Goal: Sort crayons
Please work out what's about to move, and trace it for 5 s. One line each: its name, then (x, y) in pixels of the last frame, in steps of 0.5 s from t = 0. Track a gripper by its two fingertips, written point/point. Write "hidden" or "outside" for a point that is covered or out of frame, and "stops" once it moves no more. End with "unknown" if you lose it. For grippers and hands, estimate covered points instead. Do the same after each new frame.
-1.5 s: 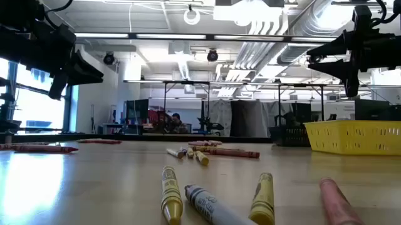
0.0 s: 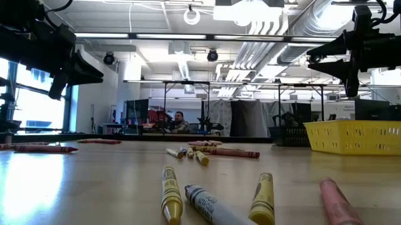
robot's right gripper: (307, 56)/(308, 66) (307, 56)/(308, 66) (307, 56)/(308, 66) (307, 56)/(308, 66) (307, 56)/(308, 66) (307, 56)/(308, 66) (307, 56)/(308, 66) (307, 56)/(308, 66) (308, 59)/(309, 69) (311, 63)/(313, 73) (312, 63)/(314, 73)

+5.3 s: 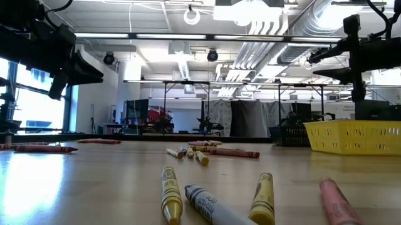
robot's right gripper: (311, 61)/(312, 72) (310, 29)/(313, 38) (269, 41)/(276, 47) (225, 86)/(232, 89) (213, 118)/(222, 119) (213, 137)/(221, 137) (215, 139)/(223, 139) (211, 140)/(219, 140) (212, 142)/(221, 143) (216, 143)/(224, 144) (225, 144)/(226, 144)

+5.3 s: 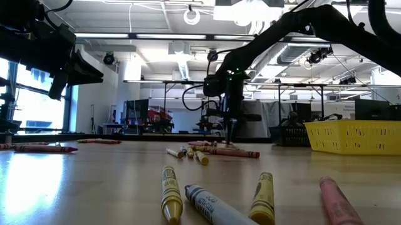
yellow crayon: (228, 146) (243, 116) (258, 86) (296, 116) (297, 119) hidden hidden hidden hidden hidden hidden
red crayon: (207, 144) (207, 144) (207, 144) (207, 144) (207, 144) (207, 144) (207, 144) (207, 144) (207, 144) (211, 145) (220, 145)
robot's right gripper: (232, 144)/(232, 144) (240, 129)/(240, 129) (262, 86)/(262, 86) (299, 114)/(299, 114) (301, 120)/(301, 120) (304, 121)/(304, 119) (268, 99)/(272, 101) (231, 117)/(237, 119) (219, 132)/(226, 133) (214, 139)/(221, 140) (222, 144)/(229, 144)

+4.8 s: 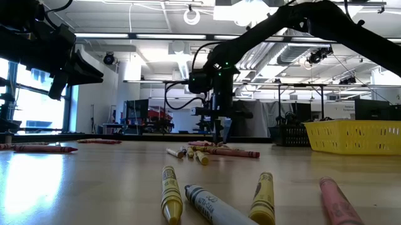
red crayon: (217, 145) (225, 145) (230, 143) (231, 126) (251, 103) (312, 101) (344, 104) hidden hidden hidden hidden
robot's right gripper: (218, 144)/(225, 144) (228, 144)/(232, 144) (227, 144)/(227, 144) (226, 122)/(226, 122) (250, 101)/(250, 101) (314, 92)/(315, 92) (336, 101)/(336, 102) (336, 99)/(335, 104) (264, 91)/(267, 97) (211, 102)/(217, 106) (201, 113)/(207, 116)

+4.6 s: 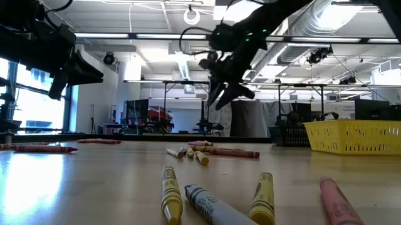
red crayon: (206, 143) (206, 143) (206, 143) (206, 143) (206, 143) (207, 144) (207, 144) (207, 144) (208, 144) (212, 144) (220, 144)
robot's right gripper: (209, 107)/(215, 110) (199, 112)/(205, 115) (205, 126)/(212, 128) (211, 133)/(216, 134) (211, 128)/(216, 130) (203, 124)/(209, 127) (203, 140)/(210, 143) (208, 139)/(215, 141) (203, 140)/(210, 142) (206, 142)/(213, 144) (229, 144)/(233, 144)

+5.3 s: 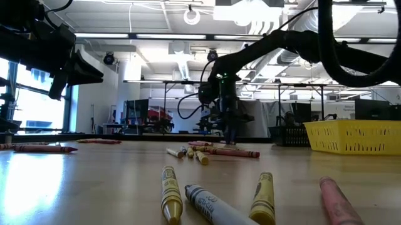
red crayon: (225, 142) (223, 142) (226, 104) (244, 81) (330, 86) (342, 103) (353, 117) hidden hidden hidden hidden
robot's right gripper: (232, 144)/(234, 144) (226, 142)/(227, 142) (230, 110)/(230, 110) (250, 81)/(250, 82) (332, 89)/(332, 89) (359, 113)/(359, 114) (357, 112)/(353, 114) (288, 97)/(288, 98) (224, 110)/(227, 111) (212, 139)/(217, 140) (210, 139)/(215, 140)

